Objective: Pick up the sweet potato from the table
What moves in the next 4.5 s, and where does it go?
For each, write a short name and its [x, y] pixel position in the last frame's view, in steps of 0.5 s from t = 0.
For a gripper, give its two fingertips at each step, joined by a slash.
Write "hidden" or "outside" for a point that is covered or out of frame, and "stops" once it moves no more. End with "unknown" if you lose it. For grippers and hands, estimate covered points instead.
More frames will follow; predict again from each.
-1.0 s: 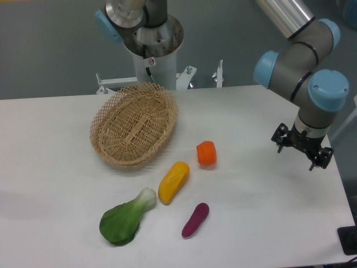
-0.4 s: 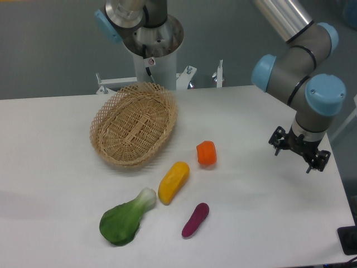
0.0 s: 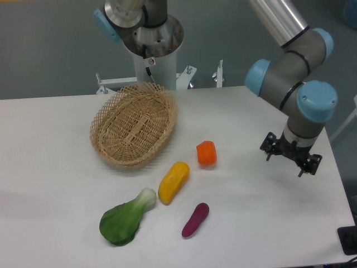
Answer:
purple sweet potato: [196, 220] [196, 220] [196, 220] [196, 220] [196, 220] [196, 220] [196, 221] [202, 219] [223, 205] [253, 180]
gripper: [300, 172]/[271, 158] [279, 188]/[249, 175] [257, 209]/[226, 198] [233, 211]/[205, 197] [220, 211]/[194, 197] [214, 212]/[194, 201] [208, 213]/[197, 207] [206, 211]/[202, 209] [229, 199]/[224, 197] [260, 169]/[255, 167]

